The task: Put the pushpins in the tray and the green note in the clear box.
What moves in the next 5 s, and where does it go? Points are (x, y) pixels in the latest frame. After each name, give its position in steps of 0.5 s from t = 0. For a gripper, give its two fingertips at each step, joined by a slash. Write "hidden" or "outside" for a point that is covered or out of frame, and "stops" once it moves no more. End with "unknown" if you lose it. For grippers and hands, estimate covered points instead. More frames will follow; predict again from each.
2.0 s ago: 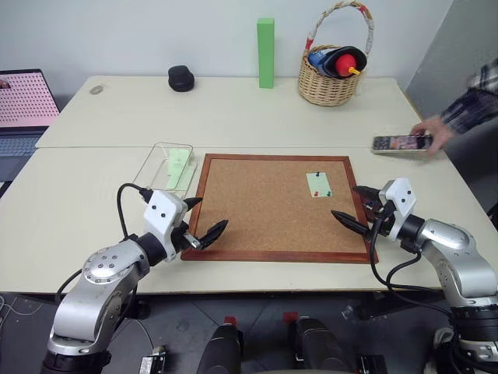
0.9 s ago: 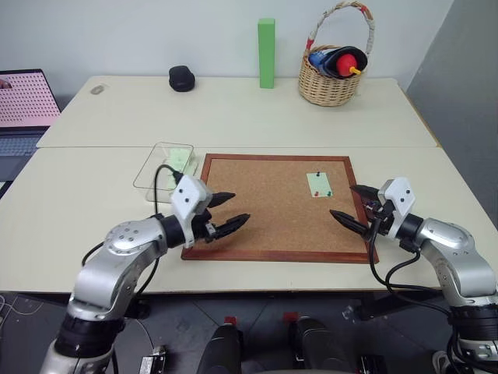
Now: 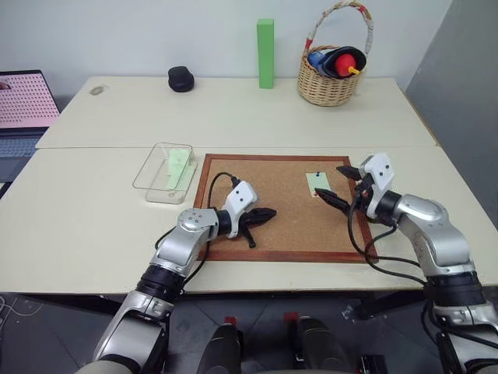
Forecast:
blue pushpin: (317, 174) (317, 174) (317, 174) (318, 171) (330, 165) (369, 191) (378, 201) (377, 201) hidden hidden hidden
right gripper: (336, 168)/(314, 189) (328, 166)/(308, 181) (319, 171)/(312, 177) (316, 169)/(315, 172) (329, 163)/(328, 165) (369, 189)/(368, 192) (382, 197)/(375, 203) (374, 192)/(359, 204) (342, 185)/(325, 198) (327, 190)/(322, 194) (326, 187)/(325, 189)

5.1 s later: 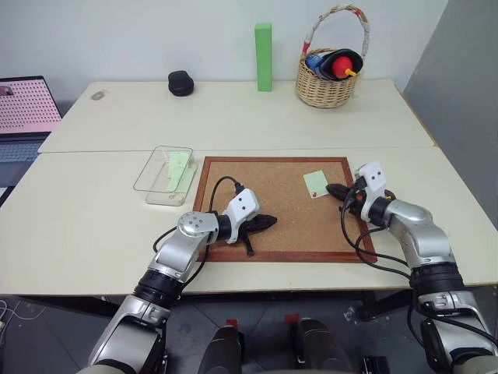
green pushpin: (328, 189) (358, 194) (383, 206) (379, 206) hidden hidden hidden hidden hidden (379, 206) (379, 206)
red pushpin: (316, 194) (316, 194) (316, 194) (316, 194) (316, 194) (316, 194) (314, 192) (315, 181) (338, 187) (380, 207) (380, 208)
left gripper: (277, 218)/(277, 221) (277, 218)/(277, 221) (278, 218)/(277, 221) (279, 218)/(278, 221) (279, 218)/(279, 221) (279, 218)/(279, 221) (279, 218)/(279, 220) (278, 213)/(280, 218) (272, 198)/(280, 216) stops
right gripper: (327, 186)/(325, 188) (357, 191)/(355, 193) (385, 203)/(381, 207) (379, 196)/(366, 206) (338, 182)/(324, 196) (320, 187)/(309, 197) (312, 189)/(311, 191) (313, 179)/(312, 180) (336, 185)/(335, 187) (382, 205)/(378, 209) (383, 199)/(370, 210)

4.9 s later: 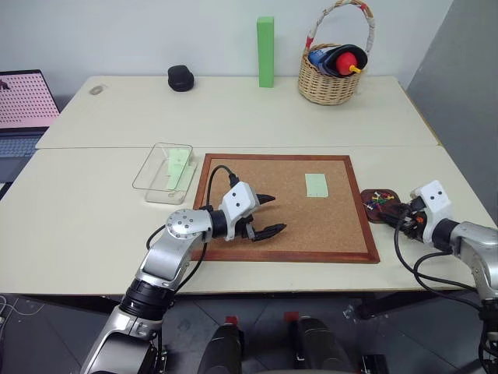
green note: (316, 185) (316, 185) (316, 185) (313, 185) (304, 185) (306, 188) (304, 188) (303, 188) (303, 185) (301, 182) (297, 185)
left gripper: (275, 198)/(286, 225) (269, 199)/(280, 225) (255, 199)/(268, 223) (252, 198)/(265, 222) (252, 197)/(265, 221) (251, 196)/(265, 221) (250, 194)/(264, 217) (249, 191)/(264, 213) (249, 191)/(264, 213) (249, 191)/(264, 213) (251, 186)/(268, 208)
right gripper: (390, 204)/(377, 215) (358, 178)/(342, 189) (338, 184)/(319, 198) (323, 187)/(305, 202) (312, 193)/(305, 199) (303, 199)/(300, 201) (303, 195)/(299, 203) (306, 192)/(300, 206) (308, 179)/(303, 193) (301, 185)/(300, 189) (296, 185)/(296, 187)

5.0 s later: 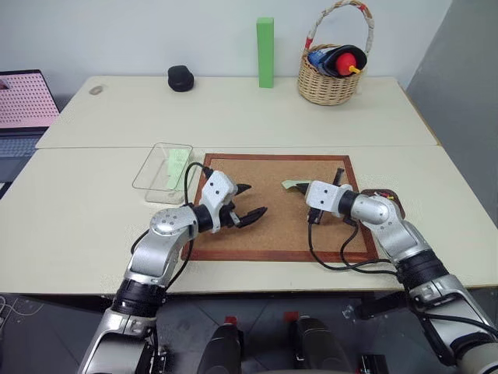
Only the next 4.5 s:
green note: (297, 185) (293, 190) (292, 191) (291, 192) (282, 191) (242, 172) (202, 154) (161, 144) (155, 152) (156, 163)
left gripper: (251, 186)/(268, 208) (266, 182)/(279, 208) (282, 183)/(291, 208) (287, 190)/(291, 203) (280, 194)/(282, 196) (237, 177)/(239, 179) (193, 159)/(195, 161) (152, 151)/(154, 153) (145, 157)/(152, 165) (135, 151)/(161, 178)
right gripper: (296, 185)/(296, 187) (293, 189)/(293, 191) (292, 190)/(292, 192) (292, 190)/(292, 192) (291, 190)/(290, 193) (291, 179)/(286, 194) (292, 169)/(282, 195) (287, 160)/(277, 191) (282, 162)/(272, 193) (282, 162)/(272, 193)

